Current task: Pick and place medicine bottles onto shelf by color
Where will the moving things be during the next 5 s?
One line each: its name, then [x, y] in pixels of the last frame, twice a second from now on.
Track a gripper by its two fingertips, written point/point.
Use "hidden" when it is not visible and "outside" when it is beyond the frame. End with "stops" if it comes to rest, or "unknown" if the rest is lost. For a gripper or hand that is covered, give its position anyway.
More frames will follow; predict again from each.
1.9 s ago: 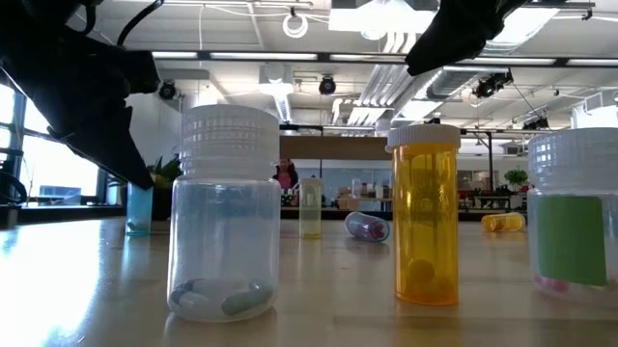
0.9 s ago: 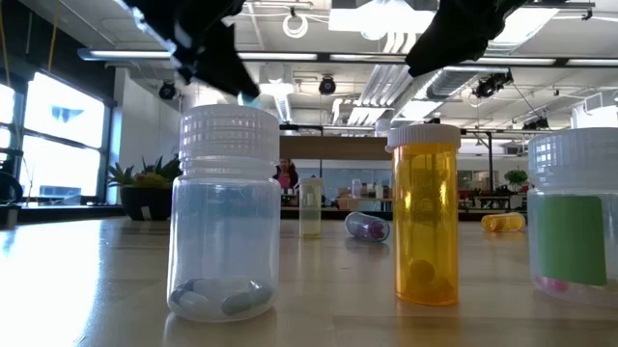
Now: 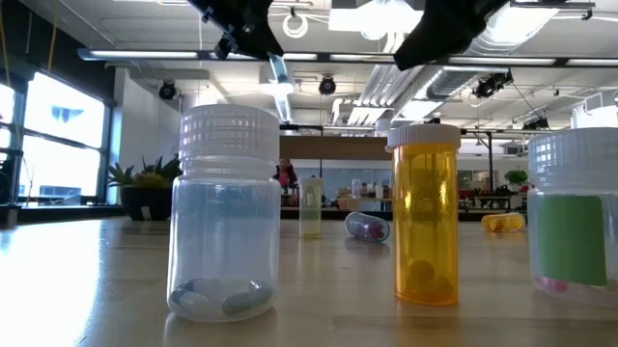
light blue pill bottle: [279, 69] [283, 97] [287, 130] stops
robot's left gripper: [275, 61]/[280, 57] [278, 87]/[283, 84] [285, 123]/[290, 121] [286, 127]/[292, 125] [286, 128]/[295, 125] [287, 111]/[297, 108] [296, 78]/[302, 70] [320, 86]/[321, 74] [321, 101]/[318, 86] [293, 92]/[286, 74] [261, 101]/[254, 81]
robot's right gripper: [394, 62]/[397, 69] [390, 66]/[397, 74] [392, 68]/[398, 76] [392, 69]/[399, 76] [392, 69]/[399, 77] [395, 72]/[402, 80] [424, 79]/[426, 91] [450, 76]/[451, 92] [458, 90]/[449, 102] [427, 50]/[409, 75] outside/[374, 27]

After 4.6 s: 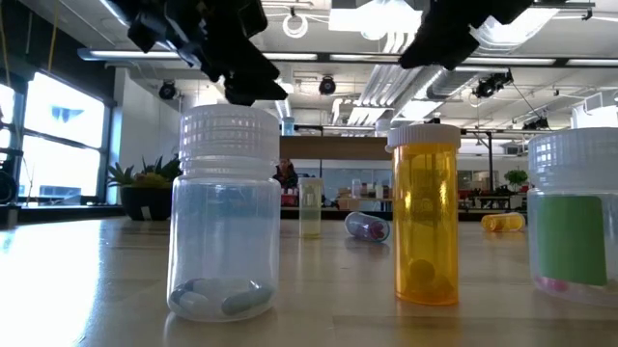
orange pill bottle with white cap: [425, 214] [425, 214] [425, 214] [425, 214] [425, 214] [425, 213] [426, 212] [427, 211] [394, 77] [322, 2] [330, 23]
robot's left gripper: [285, 97]/[278, 80] [257, 98]/[249, 77] [241, 70]/[230, 41] [239, 71]/[228, 43] [237, 74]/[226, 46] stops
robot's right gripper: [421, 35]/[403, 64] outside/[375, 24] outside/[366, 9] outside/[364, 50] [434, 46]/[380, 89] [454, 122]/[389, 153] [459, 149]/[393, 173] [454, 152]/[412, 169] [415, 20]/[380, 49] outside [334, 9]/[337, 13]

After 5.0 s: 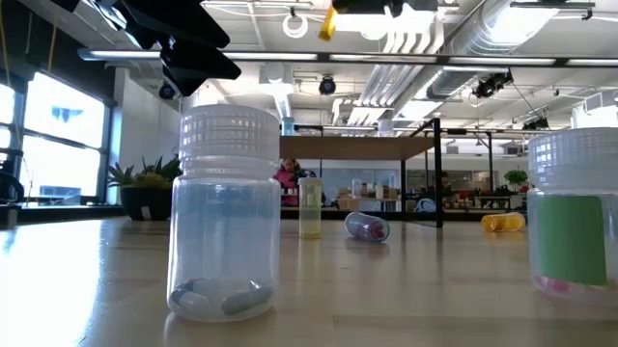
orange pill bottle with white cap: [330, 23] [354, 60] [356, 55] [340, 106] [335, 126] [338, 129] stops
robot's left gripper: [239, 75]/[229, 49] [241, 76]/[232, 51] [241, 76]/[233, 51] [241, 76]/[232, 51] [241, 76]/[232, 51] [241, 76]/[232, 52] [241, 76]/[232, 52] [241, 76]/[232, 51] [241, 76]/[232, 52] [241, 76]/[232, 52] [233, 88]/[224, 66]
robot's right gripper: [334, 9]/[337, 13] [353, 49]/[358, 53] [353, 47]/[359, 52] [334, 98]/[340, 101] [331, 119]/[337, 122] [334, 122]/[340, 125] [334, 122]/[341, 125] [334, 122]/[341, 125] [335, 122]/[343, 125] [335, 113]/[345, 117] [343, 75]/[350, 82]

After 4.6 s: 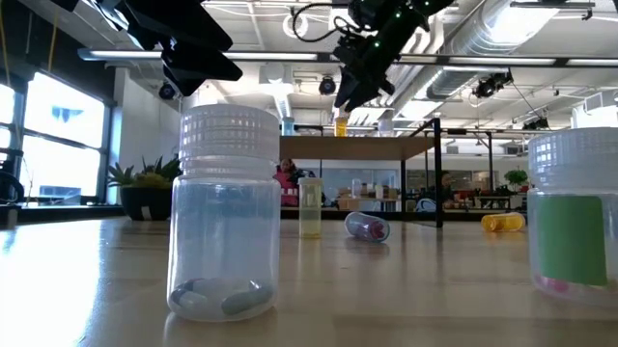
robot's left gripper: [241, 77]/[232, 52] [233, 89]/[224, 66] [231, 104]/[226, 85] [232, 116]/[225, 101] [268, 138]/[265, 129] [278, 157]/[282, 156] [292, 181]/[298, 180] [299, 175]/[306, 172] [305, 185]/[313, 183] [317, 194]/[326, 195] [315, 188]/[324, 188]
robot's right gripper: [337, 106]/[346, 111] [346, 67]/[352, 75] [359, 49]/[362, 58] [408, 73]/[406, 82] [432, 55]/[428, 66] [445, 39]/[442, 53] [458, 11]/[456, 25] stops

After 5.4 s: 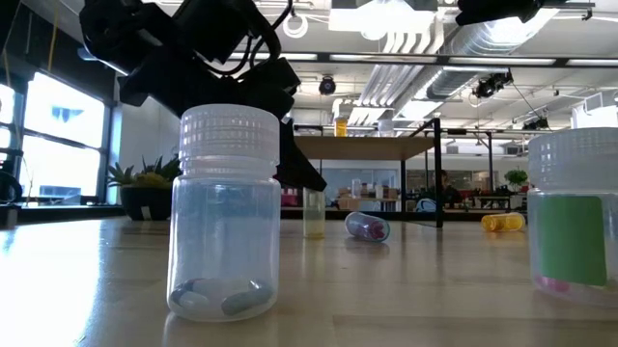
pale yellow pill bottle: [314, 208] [311, 163] [267, 92] [249, 97] [241, 111] hidden hidden hidden hidden hidden hidden
robot's left gripper: [317, 188]/[322, 188] [315, 145]/[318, 143] [267, 64]/[271, 60] [248, 88]/[254, 86] [240, 92]/[246, 90] [243, 116]/[249, 116] [238, 118]/[245, 118] [238, 119]/[246, 118] [239, 116]/[250, 114] [247, 76]/[254, 67] [239, 49]/[240, 34]
robot's right gripper: [459, 9]/[457, 23] [459, 8]/[457, 23] [459, 8]/[457, 23] [458, 9]/[456, 23] [458, 9]/[456, 23] [458, 9]/[456, 23] [458, 9]/[456, 23] [458, 9]/[456, 23] [458, 9]/[456, 23] outside/[464, 21] outside/[469, 20]

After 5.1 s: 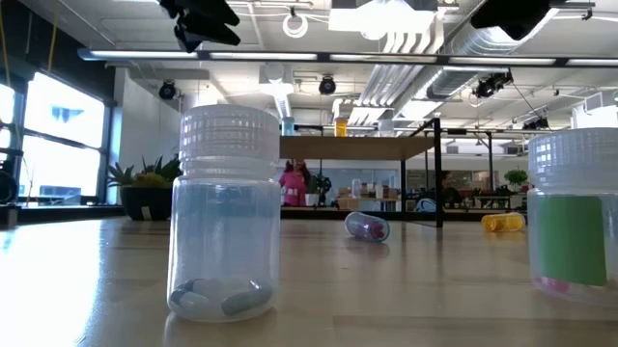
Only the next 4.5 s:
clear bottle with green label: [580, 214] [580, 214] [580, 214] [580, 214] [580, 214] [506, 120] [394, 12] [380, 16] [384, 62] [389, 107]
robot's left gripper: [240, 44]/[239, 28] [232, 55]/[227, 36] [221, 57]/[213, 36] stops
robot's right gripper: outside/[474, 27] outside/[496, 49] outside/[525, 63] outside/[518, 147] outside/[523, 181] [515, 71]/[474, 91] outside [397, 6]/[403, 10] [397, 46]/[404, 50] [385, 99]/[392, 101]

